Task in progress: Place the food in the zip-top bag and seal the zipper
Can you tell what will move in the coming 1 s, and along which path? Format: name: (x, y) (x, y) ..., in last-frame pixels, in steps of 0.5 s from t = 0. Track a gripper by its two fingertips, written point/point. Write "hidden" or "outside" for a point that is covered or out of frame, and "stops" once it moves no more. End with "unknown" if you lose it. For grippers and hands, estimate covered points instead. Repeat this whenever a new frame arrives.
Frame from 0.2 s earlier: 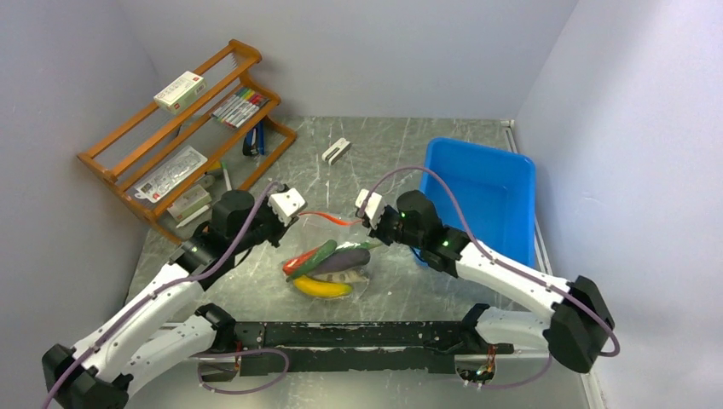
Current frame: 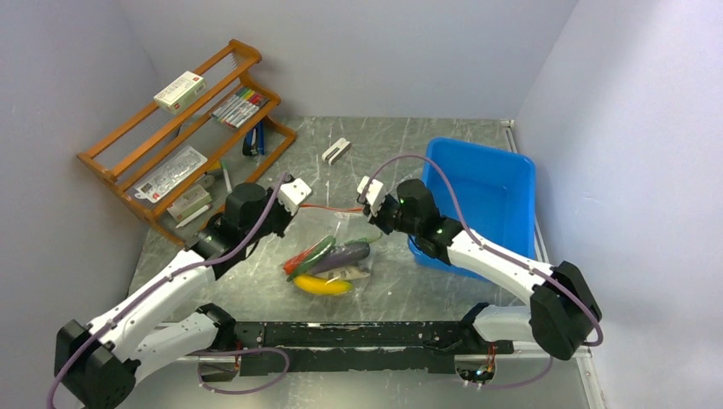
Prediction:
clear zip-top bag with red zipper: (329, 251) (340, 228) (340, 228)
yellow toy banana: (322, 286) (333, 262) (333, 262)
purple toy eggplant: (338, 258) (348, 236) (348, 236)
green toy cucumber: (313, 256) (326, 234) (327, 234)
red-orange toy vegetable: (299, 260) (309, 242) (310, 242)
gray toy fish: (343, 272) (356, 254) (356, 254)
robot's left gripper: (295, 206)/(296, 208) (283, 185)/(300, 199) (256, 172)/(291, 193)
robot's right gripper: (365, 211)/(365, 210) (361, 206)/(373, 188) (372, 187)/(404, 173)

